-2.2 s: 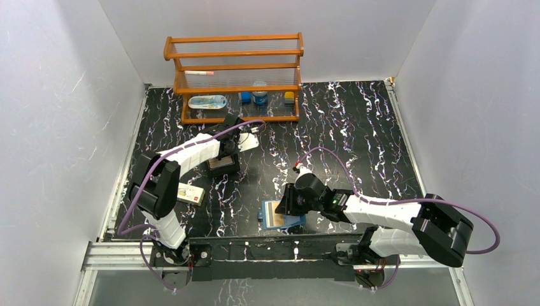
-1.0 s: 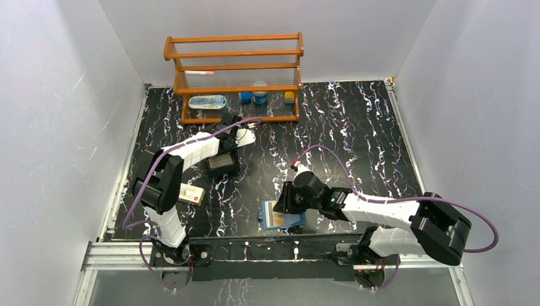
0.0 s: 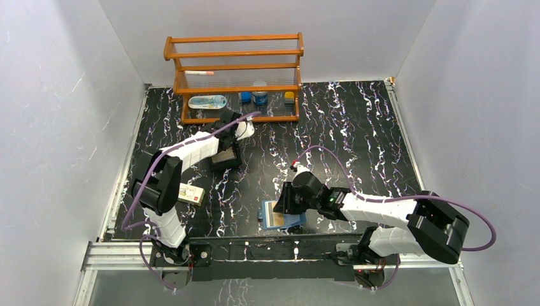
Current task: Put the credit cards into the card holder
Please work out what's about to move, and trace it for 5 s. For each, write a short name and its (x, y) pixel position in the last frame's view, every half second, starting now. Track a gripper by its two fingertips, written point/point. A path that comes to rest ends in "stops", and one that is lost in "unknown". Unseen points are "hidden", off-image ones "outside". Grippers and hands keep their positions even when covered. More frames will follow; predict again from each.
black card box: (223, 147) (223, 147) (225, 146) (228, 147) (231, 148) (261, 157) (274, 157) stops
blue card holder: (283, 214) (283, 214) (283, 214) (283, 214) (283, 214) (283, 214) (284, 213) (287, 213) (287, 213) (279, 212) (272, 211)
robot's left gripper: (211, 135)/(213, 139) (190, 135)/(201, 138) (194, 155)/(205, 157) (198, 141)/(211, 140) (213, 151)/(215, 151) (251, 154)/(252, 154) (254, 148)/(266, 149) (257, 210)/(272, 212) (266, 212)/(266, 212) (257, 209)/(258, 209) (255, 209)/(255, 209)
robot's right gripper: (274, 209)/(279, 209) (273, 208)/(279, 208) (280, 207)/(286, 207) (282, 208)/(288, 208) (283, 207)/(289, 208) (285, 208)/(292, 209) (290, 208)/(296, 209) (292, 210)/(298, 211) (291, 210)/(296, 211) (281, 206)/(288, 206) (279, 156)/(288, 153)

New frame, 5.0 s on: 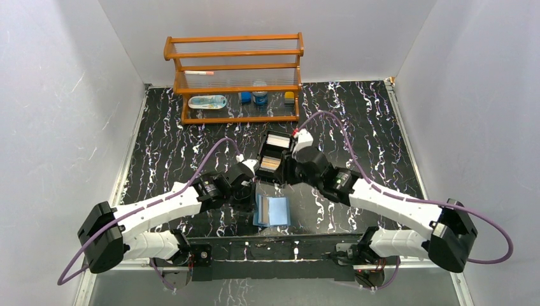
blue card holder: (272, 211) (269, 213) (267, 213) (267, 213) (268, 213) (270, 213) (268, 213) (266, 215) (263, 216) stops
black credit card: hidden hidden hidden hidden hidden hidden (274, 191) (275, 204) (270, 203) stops
robot's left gripper: (256, 208)/(256, 208) (252, 212)/(252, 212) (251, 212)/(251, 212) (251, 211)/(251, 211) (251, 211)/(251, 211) (253, 211)/(253, 211) (250, 213)/(251, 213) (244, 216)/(246, 216) (240, 210)/(251, 210) (254, 202)/(264, 200) (257, 208)/(266, 205)
robot's right gripper: (275, 172)/(283, 170) (275, 148)/(284, 138) (276, 152)/(280, 140) (278, 144)/(280, 138) (279, 140)/(280, 139) (278, 137)/(278, 137) (282, 158)/(282, 158) (277, 201)/(277, 201) (279, 206)/(279, 206) (272, 201)/(272, 201) (276, 202)/(276, 202)

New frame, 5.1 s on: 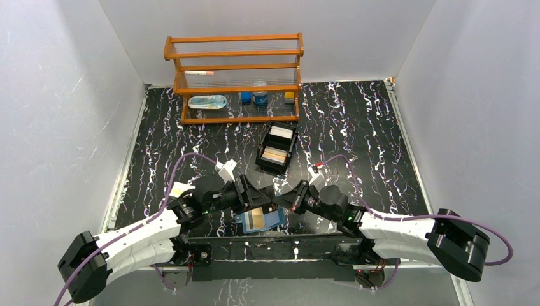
black credit card: (267, 199) (262, 203) (258, 208) (258, 212) (260, 213) stops
robot's left gripper: (261, 204)/(269, 200) (264, 203)/(264, 203) (256, 212)/(256, 212) (257, 214)/(257, 214) (258, 215)/(258, 215) (259, 216)/(259, 216) (258, 218)/(258, 218) (258, 219)/(258, 219) (256, 219)/(256, 219) (259, 219)/(260, 219) (255, 219)/(260, 216)
robot's right gripper: (273, 199)/(273, 199) (274, 201)/(276, 202) (269, 197)/(280, 198) (281, 208)/(288, 208) stops

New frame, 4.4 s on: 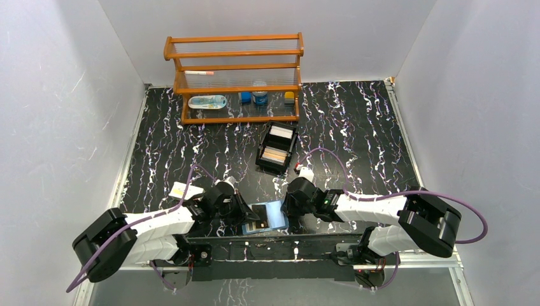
blue card holder: (265, 217) (265, 217) (265, 217) (265, 217) (265, 217) (261, 217) (255, 217) (251, 218) (249, 218) (252, 218) (256, 216)
black credit card: (259, 216) (258, 216) (257, 216) (256, 216) (256, 216) (253, 216) (248, 216) (244, 217) (242, 217) (243, 217) (248, 215)
robot's left gripper: (258, 219)/(258, 219) (259, 218)/(262, 216) (255, 219)/(259, 216) (259, 217)/(259, 217) (260, 219)/(263, 217) (254, 220)/(261, 216) (248, 219)/(255, 216) (250, 218)/(255, 216) (247, 219)/(255, 217) (240, 221)/(249, 219) (248, 218)/(248, 218)
robot's right gripper: (281, 208)/(286, 208) (282, 208)/(286, 208) (282, 208)/(286, 208) (282, 208)/(286, 208) (281, 208)/(286, 208) (281, 208)/(286, 208) (281, 208)/(286, 209) (270, 210)/(277, 210) (266, 210)/(271, 210) (263, 208)/(267, 208) (269, 207)/(274, 207)

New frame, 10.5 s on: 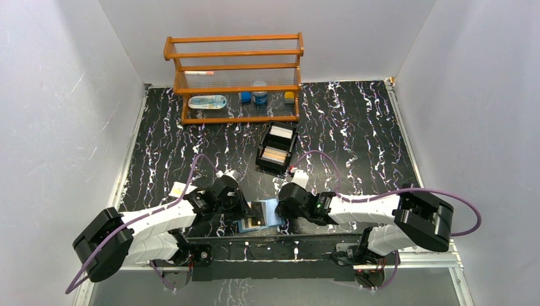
black credit card: (258, 214) (262, 212) (260, 209) (261, 207) (262, 207) (265, 207) stops
robot's left gripper: (253, 216)/(253, 216) (258, 214)/(258, 214) (256, 213)/(260, 211) (252, 211)/(256, 210) (257, 210)/(262, 209) (258, 209)/(262, 209) (257, 207)/(263, 206) (246, 203)/(253, 203) (234, 193)/(242, 194) (221, 193)/(230, 193) (220, 193)/(229, 194)
robot's right gripper: (276, 210)/(280, 210) (281, 211)/(287, 211) (278, 211)/(282, 212) (276, 212)/(280, 212) (275, 212)/(278, 212) (276, 212)/(281, 213) (284, 191)/(293, 192) (277, 150)/(287, 148) (270, 149)/(277, 140) (271, 150)/(275, 143) (270, 144)/(272, 142)

